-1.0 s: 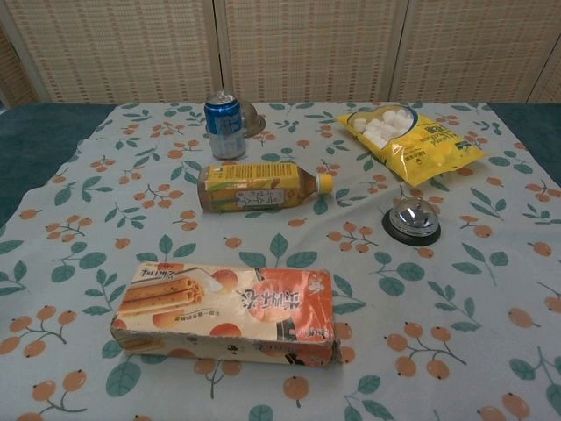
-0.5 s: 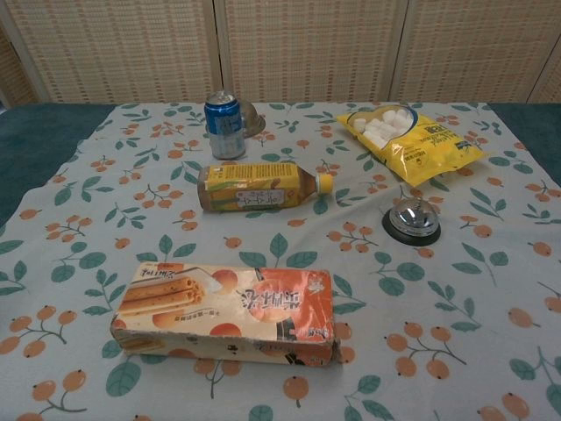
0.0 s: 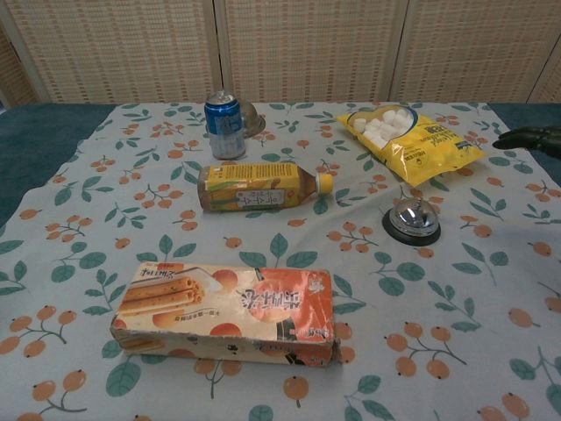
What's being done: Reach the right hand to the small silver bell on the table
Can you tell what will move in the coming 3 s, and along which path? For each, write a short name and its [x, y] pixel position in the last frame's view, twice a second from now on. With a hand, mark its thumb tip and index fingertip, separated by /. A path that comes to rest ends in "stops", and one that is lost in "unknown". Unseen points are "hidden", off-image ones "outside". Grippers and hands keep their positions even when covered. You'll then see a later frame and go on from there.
right robot hand: [559, 175]/[494, 145] [453, 192]/[399, 168] [423, 218]/[378, 200] [436, 215]/[389, 195] [423, 214]/[380, 195] [403, 219]/[359, 201] [442, 192]/[387, 167]

